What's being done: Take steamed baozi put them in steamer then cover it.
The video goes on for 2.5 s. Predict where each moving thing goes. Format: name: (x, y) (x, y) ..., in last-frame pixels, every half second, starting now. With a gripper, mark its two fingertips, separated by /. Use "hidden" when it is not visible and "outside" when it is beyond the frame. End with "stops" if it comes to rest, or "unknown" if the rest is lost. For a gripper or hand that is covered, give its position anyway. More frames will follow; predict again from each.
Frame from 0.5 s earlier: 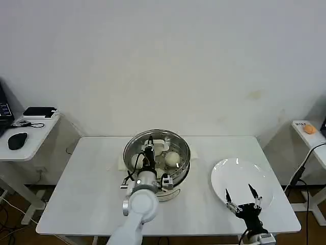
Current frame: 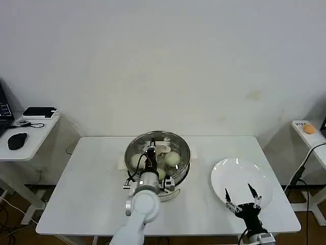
robot's left gripper: (157, 140)/(157, 140) (158, 140)/(158, 140) (158, 134)/(160, 147) (158, 136)/(161, 149) (143, 137)/(152, 150) (98, 159)/(119, 165)
robot's right gripper: (227, 186)/(247, 183) (227, 186)/(246, 183) (225, 187)/(245, 183) (225, 187)/(244, 183) (223, 189)/(242, 185) (219, 192)/(238, 188)

